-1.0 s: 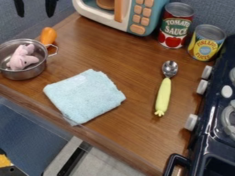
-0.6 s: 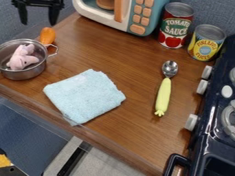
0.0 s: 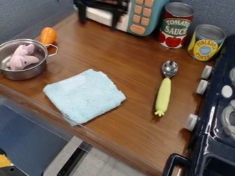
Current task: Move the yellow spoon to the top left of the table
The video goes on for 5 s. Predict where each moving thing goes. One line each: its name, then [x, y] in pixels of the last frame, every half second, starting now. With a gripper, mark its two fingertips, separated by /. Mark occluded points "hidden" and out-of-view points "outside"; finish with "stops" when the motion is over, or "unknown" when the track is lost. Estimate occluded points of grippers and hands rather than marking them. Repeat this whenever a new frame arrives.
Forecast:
spoon with yellow handle: [165, 89] [165, 89] [165, 89] [166, 88] [169, 87] [155, 75] [133, 55] [110, 35] [95, 28] [85, 28] [83, 31]
black robot gripper: [83, 23]/[113, 29] [131, 55]/[163, 64] [146, 76]/[177, 86] [150, 90]/[176, 99] [158, 94]/[173, 100] [147, 82]/[160, 85] [129, 63]/[138, 62] [111, 44]/[116, 38] [95, 37]/[101, 30] [84, 36]/[91, 28] [79, 40]/[91, 28]

